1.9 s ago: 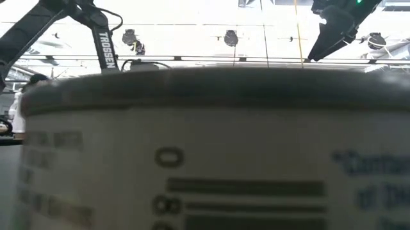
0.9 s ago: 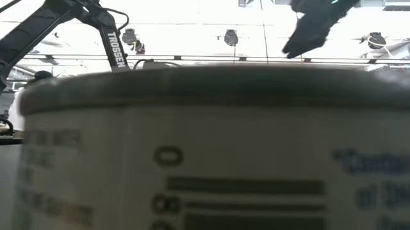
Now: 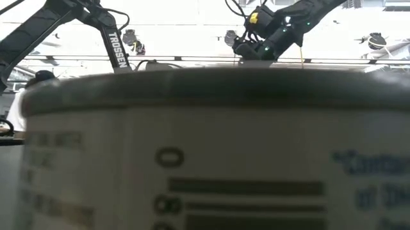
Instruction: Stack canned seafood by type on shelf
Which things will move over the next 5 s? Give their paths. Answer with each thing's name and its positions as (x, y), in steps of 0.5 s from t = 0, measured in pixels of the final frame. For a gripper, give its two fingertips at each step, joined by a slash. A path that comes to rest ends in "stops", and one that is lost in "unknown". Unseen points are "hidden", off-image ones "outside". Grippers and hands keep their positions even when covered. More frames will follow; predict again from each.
robot's left gripper: (217, 114)/(219, 99) (217, 114)/(219, 98) (215, 117)/(217, 97) (210, 112)/(212, 92) (198, 76)/(198, 58) (198, 60)/(205, 48) (196, 63)/(204, 53) (196, 64)/(203, 56) (195, 66)/(202, 58) stops
robot's right gripper: (229, 89)/(229, 89) (228, 100)/(228, 100) (238, 100)/(238, 100) (238, 96)/(238, 96) (261, 80)/(261, 80) (284, 89)/(283, 89) (287, 92)/(276, 83) (270, 106)/(260, 93) (270, 105)/(260, 91) (274, 99)/(261, 83) (281, 98)/(270, 77)

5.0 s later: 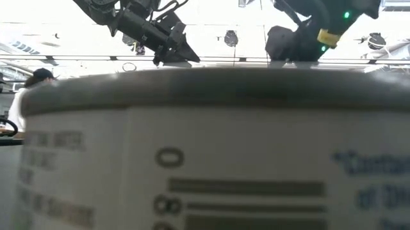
robot's right gripper: (279, 99)/(268, 78) (282, 117)/(270, 95) (275, 126)/(264, 105) (268, 127)/(259, 108) (268, 134)/(258, 115) (265, 131)/(259, 118) (264, 125)/(260, 116) (268, 99)/(266, 91) (279, 100)/(278, 93) (279, 105)/(279, 99) (278, 106)/(277, 100)

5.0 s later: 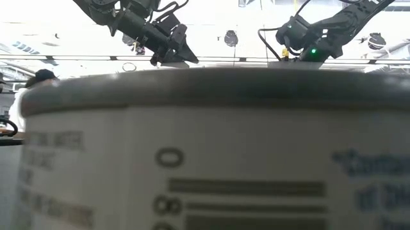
robot's left gripper: (190, 68)/(199, 62) (190, 68)/(199, 63) (190, 68)/(199, 63) (190, 68)/(199, 63) (190, 68)/(199, 62) (190, 68)/(199, 62) (190, 68)/(199, 62) (191, 67)/(200, 60) (193, 66)/(202, 59) (198, 44)/(207, 32) (189, 79)/(200, 71)
robot's right gripper: (278, 106)/(277, 100) (279, 108)/(277, 99) (277, 106)/(274, 95) (280, 110)/(276, 100) (277, 107)/(274, 99) (276, 109)/(273, 101) (277, 100)/(273, 92) (278, 104)/(275, 96) (276, 106)/(274, 98) (279, 66)/(279, 69) (260, 42)/(264, 50)

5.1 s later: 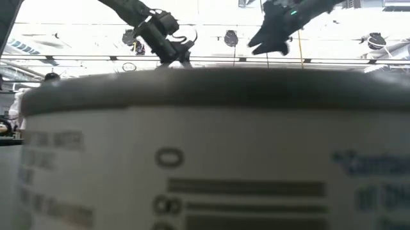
robot's left gripper: (184, 84)/(196, 75) (185, 90)/(196, 80) (187, 88)/(198, 78) (187, 88)/(198, 78) (187, 88)/(198, 78) (188, 87)/(199, 78) (194, 84)/(204, 74) (195, 84)/(205, 74) (197, 83)/(207, 73) (198, 83)/(209, 72) (202, 70)/(211, 59)
robot's right gripper: (249, 47)/(253, 54) (231, 93)/(231, 93) (227, 101)/(227, 101) (229, 110)/(229, 110) (236, 113)/(236, 113) (237, 96)/(237, 96) (244, 103)/(244, 103) (240, 107)/(240, 107) (236, 109)/(236, 109) (236, 96)/(236, 96) (233, 74)/(233, 74)

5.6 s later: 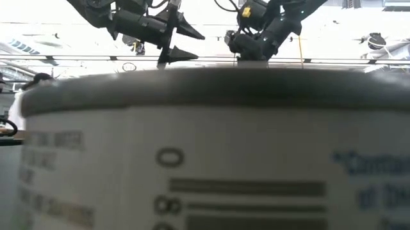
robot's left gripper: (199, 58)/(205, 40) (201, 55)/(207, 37) (201, 55)/(207, 37) (202, 55)/(208, 36) (202, 54)/(208, 35) (200, 36)/(198, 2) (161, 15)/outside (174, 86)/(172, 11) (197, 127)/(209, 69) (183, 170)/(188, 132) (184, 160)/(186, 142)
robot's right gripper: (231, 89)/(231, 89) (232, 99)/(232, 99) (243, 105)/(243, 105) (252, 106)/(252, 106) (251, 86)/(251, 86) (280, 44)/(280, 44) outside outside outside outside outside

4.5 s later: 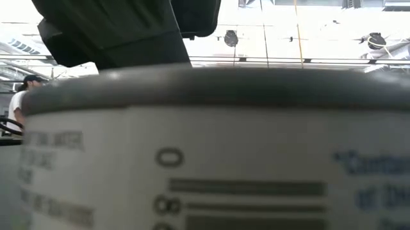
green-labeled tuna can: (227, 158) (226, 156) (234, 145) (282, 105) (315, 74) (305, 82) (321, 109) (334, 146) stops
robot's left gripper: (183, 170)/(188, 132) (184, 160)/(186, 142) (208, 136)/(208, 135) (254, 72)/(254, 72) (280, 76)/(280, 76) (274, 75)/(274, 75) (299, 71)/(299, 71) (309, 72)/(309, 72) (332, 64)/(332, 64) (347, 77)/(347, 77) (340, 86)/(341, 88)
robot's right gripper: outside outside outside outside outside outside outside outside outside outside (400, 31)/(400, 31)

